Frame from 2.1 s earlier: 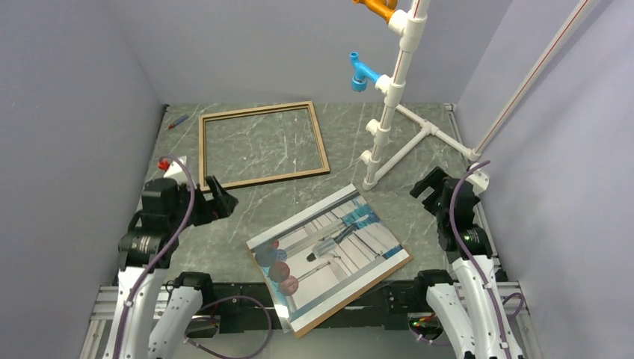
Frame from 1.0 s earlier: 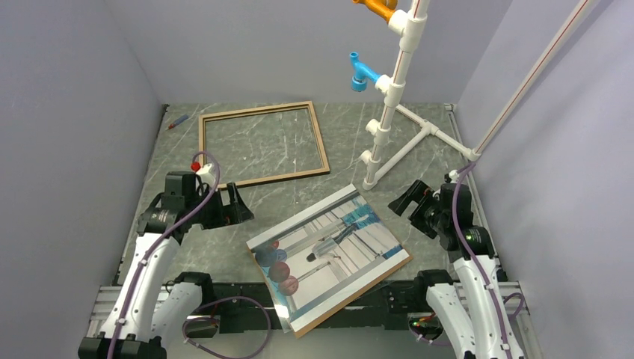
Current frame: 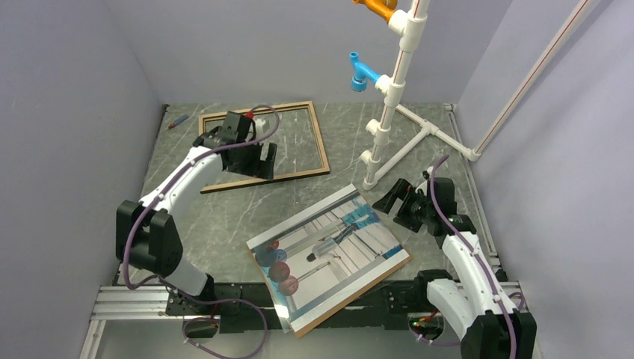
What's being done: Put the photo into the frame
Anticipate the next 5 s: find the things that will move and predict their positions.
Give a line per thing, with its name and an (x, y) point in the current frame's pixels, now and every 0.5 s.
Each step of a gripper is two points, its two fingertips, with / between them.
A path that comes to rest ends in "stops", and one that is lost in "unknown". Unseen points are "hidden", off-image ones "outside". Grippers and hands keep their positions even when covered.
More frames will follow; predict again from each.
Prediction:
white pipe stand with taps: (398, 95) (398, 95) (397, 94) (395, 93) (394, 93) (394, 93) (408, 99) (430, 105) (446, 108) stops
robot's left gripper: (246, 173)/(273, 178) (244, 161)/(270, 168) (241, 159)/(268, 166) (237, 156)/(265, 163) (233, 155)/(261, 162) (232, 154)/(260, 161) (232, 154)/(260, 161) (232, 154)/(260, 161) (230, 154)/(258, 160) stops
robot's right gripper: (374, 205)/(394, 219) (346, 191)/(369, 193) (335, 182)/(360, 182) (321, 183)/(346, 178) (309, 158)/(337, 154) (313, 148)/(342, 145) (329, 157)/(357, 155) (345, 163)/(375, 163) (344, 162)/(373, 158) (338, 168)/(364, 162) (324, 179)/(348, 170)

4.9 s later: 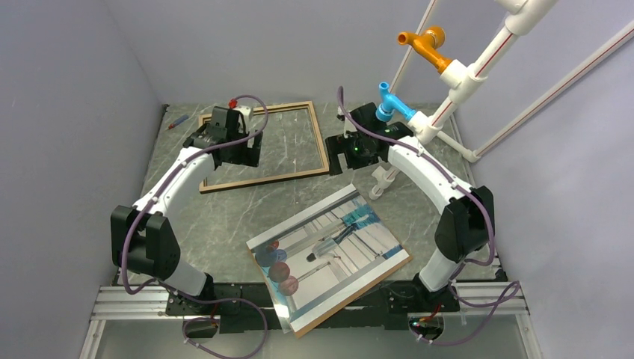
white pipe stand with taps: (445, 107) (445, 107) (445, 107) (445, 107) (445, 107) (445, 107) (430, 105) (410, 101) (397, 99) stops
robot's right gripper: (330, 174)/(355, 167) (311, 201)/(332, 188) (328, 200)/(351, 182) (355, 197)/(382, 188) (395, 194)/(417, 197) (411, 191)/(430, 198) (413, 172)/(430, 180) (396, 167)/(413, 173) (392, 166)/(410, 172) (388, 180)/(407, 186) (363, 231)/(380, 235)

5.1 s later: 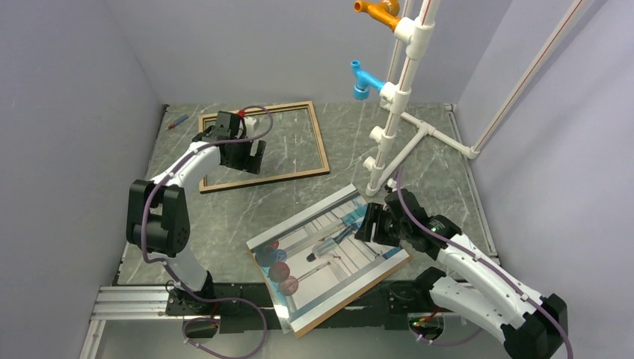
wooden picture frame: (260, 145) (260, 145) (260, 145) (258, 150) (245, 158) (231, 167) (219, 175) (218, 174) (216, 167) (231, 155) (247, 150)
robot's left gripper: (234, 165)/(259, 171) (239, 175)/(262, 182) (245, 181)/(261, 187) (262, 188)/(263, 189) (254, 198)/(255, 198) (248, 188)/(267, 191) (234, 214)/(259, 215) (243, 226)/(254, 226) (250, 212)/(251, 212) (266, 197)/(267, 197) (289, 190)/(290, 190)

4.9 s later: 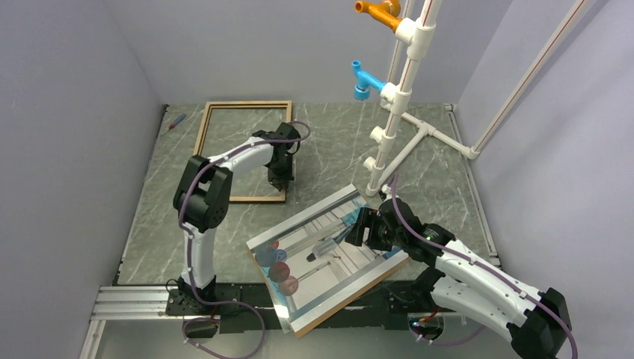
wooden picture frame: (246, 151) (252, 150) (253, 150) (257, 150) stops
robot's left gripper: (285, 190)/(286, 190) (294, 191)/(314, 189) (278, 191)/(298, 189) (303, 190)/(310, 190) (308, 190)/(322, 189) (294, 174)/(318, 175) (271, 234)/(294, 231) (262, 255)/(284, 248) (259, 273)/(283, 265) (264, 281)/(288, 274) (260, 283)/(286, 278)
robot's right gripper: (346, 238)/(365, 242) (347, 239)/(366, 242) (347, 239)/(366, 243) (347, 240)/(366, 243) (348, 241)/(367, 244) (348, 239)/(367, 243) (349, 241)/(368, 245) (349, 242)/(367, 247) (348, 243)/(368, 249) (361, 235)/(382, 246) (379, 218)/(403, 233)

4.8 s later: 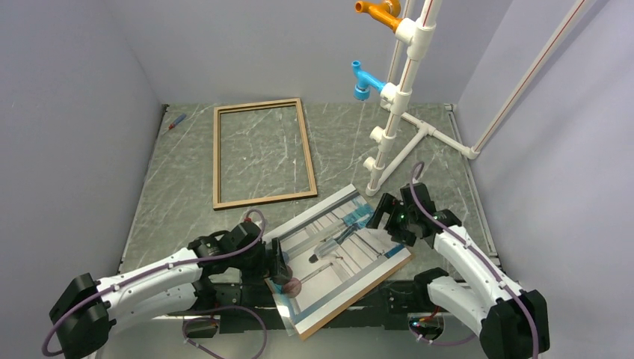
clear plastic sheet: (327, 259) (328, 259) (327, 259) (326, 259) (325, 259) (320, 257) (312, 254) (303, 251) (298, 249) stops
robot's left gripper: (265, 283)/(289, 277) (252, 288)/(279, 284) (261, 290)/(287, 283) (264, 289)/(289, 283) (268, 290)/(292, 281) (267, 277)/(287, 269) (252, 270)/(273, 260) (234, 270)/(260, 259) (227, 268)/(254, 256) (225, 269)/(255, 259) (231, 274)/(261, 267)
robot's right gripper: (368, 225)/(392, 238) (383, 218)/(406, 234) (381, 225)/(403, 240) (379, 227)/(402, 242) (372, 228)/(395, 240) (361, 225)/(383, 237) (351, 228)/(373, 240) (340, 231)/(362, 242) (341, 225)/(363, 236) (343, 223)/(366, 233) (356, 236)/(380, 248)

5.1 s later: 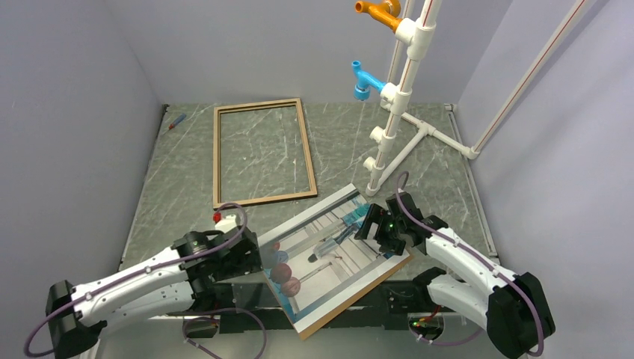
clear plastic sheet: (298, 249) (298, 249) (297, 248) (296, 246) (295, 244) (290, 230) (277, 205) (272, 198) (280, 208) (285, 219) (280, 221)
robot's left gripper: (230, 276)/(260, 268) (232, 280)/(262, 274) (237, 271)/(261, 261) (244, 261)/(260, 254) (250, 258)/(256, 255) (253, 250)/(253, 250) (238, 220)/(238, 220) (240, 206)/(240, 206) (259, 217)/(259, 217) (257, 219)/(257, 219) (248, 224)/(248, 223)
robot's right gripper: (356, 237)/(380, 248) (349, 236)/(370, 247) (346, 236)/(365, 247) (345, 235)/(364, 246) (346, 239)/(365, 250) (347, 230)/(366, 240) (345, 220)/(360, 231) (329, 229)/(341, 241) (312, 229)/(320, 242) (296, 226)/(303, 240) (281, 234)/(288, 246)

